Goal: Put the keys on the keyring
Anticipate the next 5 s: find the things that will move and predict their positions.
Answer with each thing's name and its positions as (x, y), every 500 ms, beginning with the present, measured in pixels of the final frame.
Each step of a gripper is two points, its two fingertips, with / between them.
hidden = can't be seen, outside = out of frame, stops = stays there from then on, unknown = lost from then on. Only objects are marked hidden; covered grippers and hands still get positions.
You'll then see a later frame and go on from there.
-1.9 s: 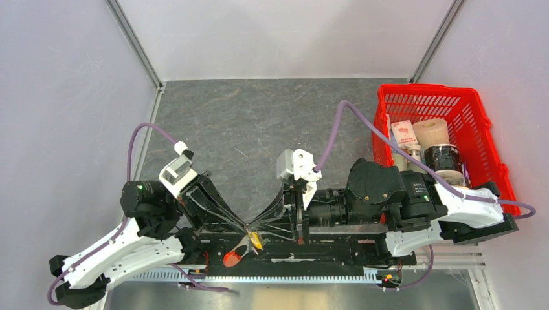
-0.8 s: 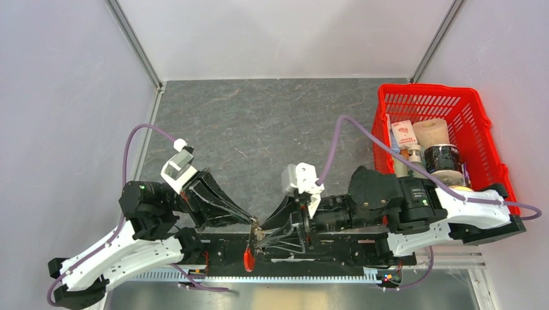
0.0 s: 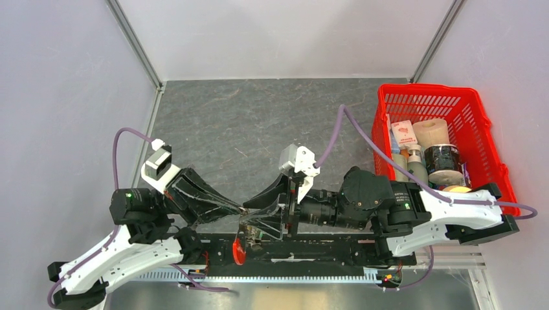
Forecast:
metal keyring with red handle: (241, 241) (244, 235) (250, 234) (252, 242) (254, 249) (252, 250) (249, 251) (247, 253) (244, 259) (245, 259) (253, 254)
yellow-tagged key: (250, 230) (247, 224) (250, 226) (259, 232) (267, 237) (264, 239) (260, 241) (257, 243) (256, 250) (253, 245) (253, 235)
key bunch with green tag: (253, 242) (249, 230) (255, 231) (259, 236) (262, 241) (260, 242) (258, 244) (257, 247) (262, 259) (259, 252) (254, 243)
robot's left gripper: (242, 206)/(242, 206) (239, 204)/(239, 204) (239, 202)/(239, 202) (241, 203)/(237, 211) (237, 214)/(230, 227) (254, 224)/(250, 232) (253, 231)/(250, 238) (252, 232)/(249, 238) (250, 236)/(250, 236) (245, 234)/(245, 234) (248, 230)/(248, 230)
robot's right gripper: (239, 217)/(243, 204) (242, 208)/(244, 200) (240, 209)/(242, 201) (241, 207)/(241, 207) (259, 232)/(259, 232) (260, 252)/(260, 252) (257, 235)/(257, 235) (251, 234)/(251, 234) (251, 237)/(251, 237) (251, 238)/(253, 226) (254, 240)/(255, 225)

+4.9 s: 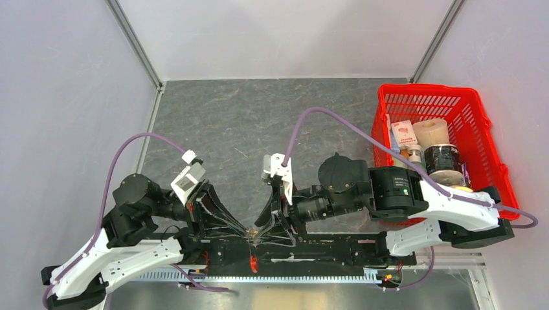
metal keyring with red handle: (252, 253) (256, 254) (252, 257) (242, 255) (235, 248) (238, 245) (249, 243) (255, 234) (260, 228) (259, 228) (255, 228)
yellow-tagged key: (253, 234) (252, 240) (251, 245) (250, 244) (246, 239) (245, 234) (251, 224) (255, 209) (258, 199) stops
key bunch with green tag: (255, 242) (251, 245) (251, 252) (254, 254) (254, 247) (253, 247) (254, 253) (252, 255) (250, 256) stops
robot's left gripper: (248, 230)/(248, 230) (247, 231)/(247, 231) (244, 233)/(244, 233) (244, 228)/(244, 228) (245, 221)/(245, 221) (245, 216)/(245, 216) (247, 206)/(247, 206) (255, 191)/(255, 191) (249, 183)/(253, 187) (223, 184)/(233, 194) (219, 186)/(230, 195)
robot's right gripper: (254, 238)/(255, 224) (257, 249)/(254, 233) (256, 240)/(256, 240) (253, 241)/(253, 241) (250, 242)/(250, 242) (244, 239)/(244, 239) (265, 218)/(273, 195) (288, 199)/(305, 179) (272, 206)/(293, 195) (257, 230)/(278, 229) (254, 234)/(275, 236)

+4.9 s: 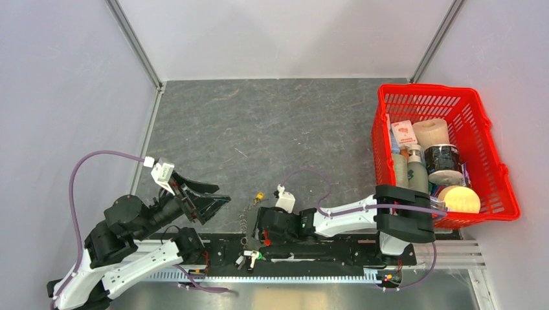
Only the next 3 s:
metal keyring with red handle: (256, 228) (251, 225) (252, 213) (262, 181) (276, 169) (289, 183) (288, 184)
yellow-tagged key: (258, 199) (257, 199) (250, 197) (255, 179) (271, 165) (280, 168) (280, 168)
key bunch with green tag: (249, 259) (246, 257) (250, 241) (261, 207) (268, 191) (271, 196) (270, 196)
robot's left gripper: (219, 186)/(230, 195) (219, 186)/(230, 195) (220, 186)/(231, 195) (220, 186)/(231, 195) (221, 186)/(231, 195) (223, 185)/(233, 194) (225, 179)/(239, 189)
robot's right gripper: (254, 234)/(274, 236) (263, 235)/(269, 236) (261, 228)/(261, 228) (270, 175)/(270, 175) (280, 169)/(280, 169) (281, 172)/(301, 173) (298, 155)/(322, 153)

